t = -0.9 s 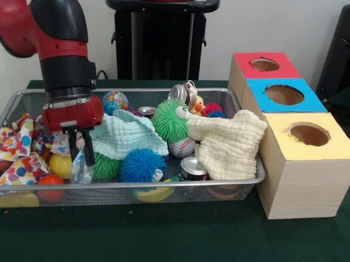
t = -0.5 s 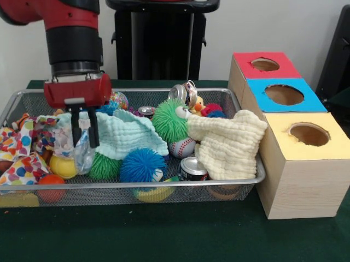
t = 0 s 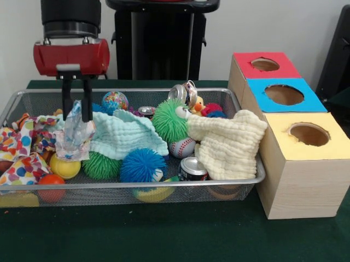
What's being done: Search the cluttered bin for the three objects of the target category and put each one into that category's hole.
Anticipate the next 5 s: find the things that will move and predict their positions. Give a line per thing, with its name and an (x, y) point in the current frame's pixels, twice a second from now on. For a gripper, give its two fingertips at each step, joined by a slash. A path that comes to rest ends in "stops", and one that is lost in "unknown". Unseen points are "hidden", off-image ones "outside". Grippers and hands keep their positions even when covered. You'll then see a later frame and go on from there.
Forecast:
crushed clear plastic bottle: (75, 126) (40, 95) (20, 73) (78, 83) (87, 85) (86, 81) (89, 69) (98, 57) (90, 48) (89, 48) (121, 56)
crumpled polka-dot paper: (65, 141) (67, 141) (78, 159) (77, 174) stops
gripper: (78, 121)/(71, 121) (48, 90)/(40, 90) (25, 65)/(16, 65) (82, 75)/(74, 75) (93, 78)/(85, 77) (92, 76)/(85, 75) (95, 65)/(88, 63) (110, 52)/(102, 50) (97, 44)/(89, 42) (93, 44)/(85, 41) (137, 54)/(130, 52)

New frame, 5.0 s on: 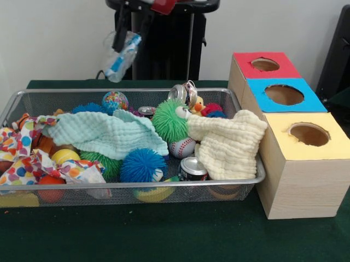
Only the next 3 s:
crushed clear plastic bottle: (121, 56) (162, 62) (178, 54) (200, 40) (214, 33) (223, 37) (229, 46)
gripper: (132, 54)/(125, 51) (167, 59)/(161, 57) (183, 53)/(177, 51) (207, 39)/(201, 36) (225, 29)/(219, 26) (231, 31)/(226, 28) (238, 44)/(233, 41)

